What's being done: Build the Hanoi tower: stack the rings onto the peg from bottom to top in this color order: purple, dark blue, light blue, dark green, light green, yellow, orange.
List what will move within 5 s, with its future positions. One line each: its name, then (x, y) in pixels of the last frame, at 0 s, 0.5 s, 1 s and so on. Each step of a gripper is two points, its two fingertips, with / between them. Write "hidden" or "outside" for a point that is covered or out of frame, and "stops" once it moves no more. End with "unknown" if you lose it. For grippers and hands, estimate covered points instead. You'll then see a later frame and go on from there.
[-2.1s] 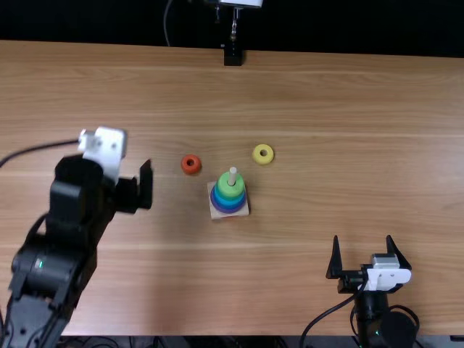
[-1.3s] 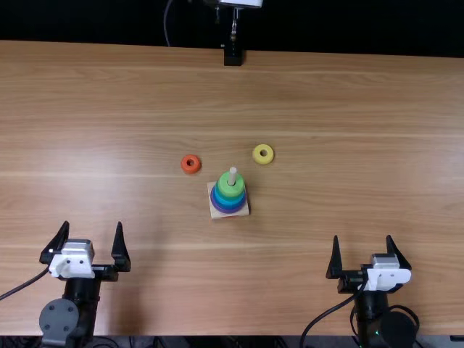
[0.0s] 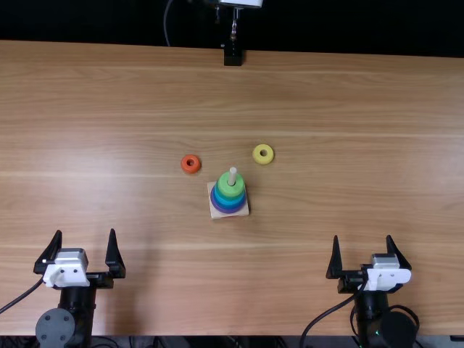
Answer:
robot's right gripper: (337, 236)/(387, 235) (337, 236)/(387, 235) (371, 226)/(434, 227) (340, 157)/(396, 151) (271, 132)/(317, 116) (262, 144)/(303, 127) (247, 141)/(286, 134) (242, 140)/(280, 136) (242, 143)/(280, 138) (242, 143)/(281, 139) (244, 149)/(281, 145)

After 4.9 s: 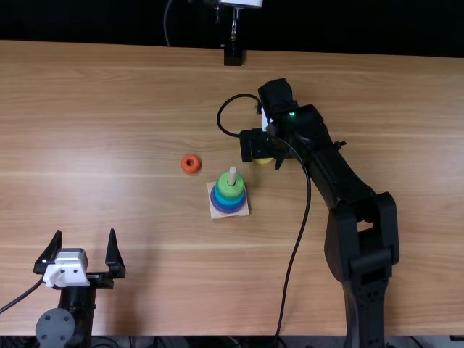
robot's right gripper: (243, 149)/(282, 145) (252, 148)/(274, 146) (252, 156)/(276, 153) (248, 153)/(277, 149) (253, 151)/(272, 149) (251, 152)/(271, 150) (257, 141)/(279, 137) (244, 161)/(266, 152) (246, 160)/(268, 150) (229, 166)/(251, 154) (221, 170)/(244, 157)

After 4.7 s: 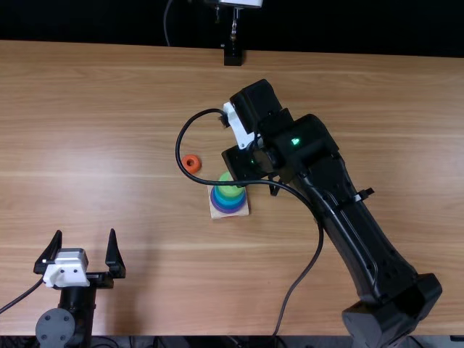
robot's right gripper: (228, 166)/(251, 154) (216, 173)/(238, 160) (215, 172)/(237, 159) (215, 171)/(237, 157) (221, 165)/(243, 152) (221, 165)/(243, 152) (220, 165)/(243, 152) (220, 166)/(242, 153) (221, 170)/(243, 157) (221, 172)/(243, 159) (212, 172)/(247, 152)

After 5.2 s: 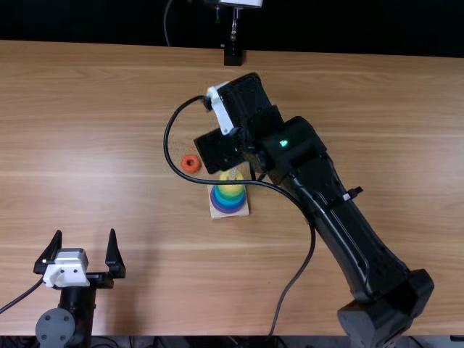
robot's left gripper: (63, 231)/(113, 230) (63, 231)/(113, 230) (63, 231)/(113, 230) (63, 231)/(113, 230) (63, 231)/(113, 230) (63, 231)/(113, 230) (63, 231)/(113, 230) (63, 231)/(113, 230) (58, 228)/(109, 226) (42, 194)/(100, 192) (86, 137)/(137, 144)
robot's right gripper: (198, 147)/(236, 126) (219, 106)/(264, 87) (315, 134)/(373, 121) (347, 215)/(400, 213) (337, 234)/(385, 233) stops

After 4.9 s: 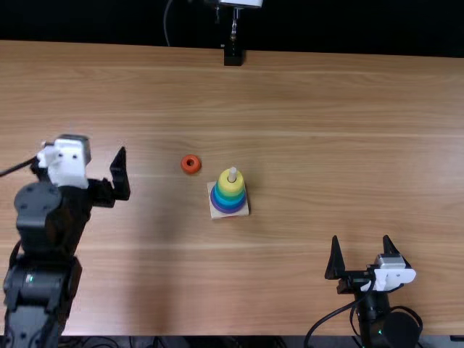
robot's left gripper: (73, 143)/(127, 148) (128, 112)/(173, 128) (158, 120)/(197, 136) (172, 140)/(205, 163) (178, 145)/(208, 170) (178, 146)/(208, 171) (177, 150)/(206, 174) (185, 156)/(198, 168) (181, 164)/(195, 176) (176, 157)/(192, 169) (173, 144)/(191, 157)

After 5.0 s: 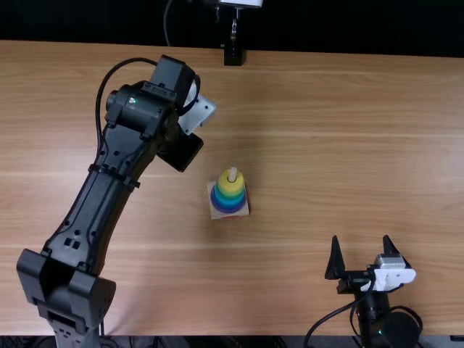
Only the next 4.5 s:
robot's left gripper: (173, 144)/(191, 157) (191, 145)/(211, 157) (211, 154)/(231, 166) (221, 157)/(240, 169) (223, 157)/(242, 169) (227, 161)/(246, 173) (221, 158)/(251, 176) (186, 113)/(228, 133) (82, 151)/(137, 161) (69, 215)/(122, 220)

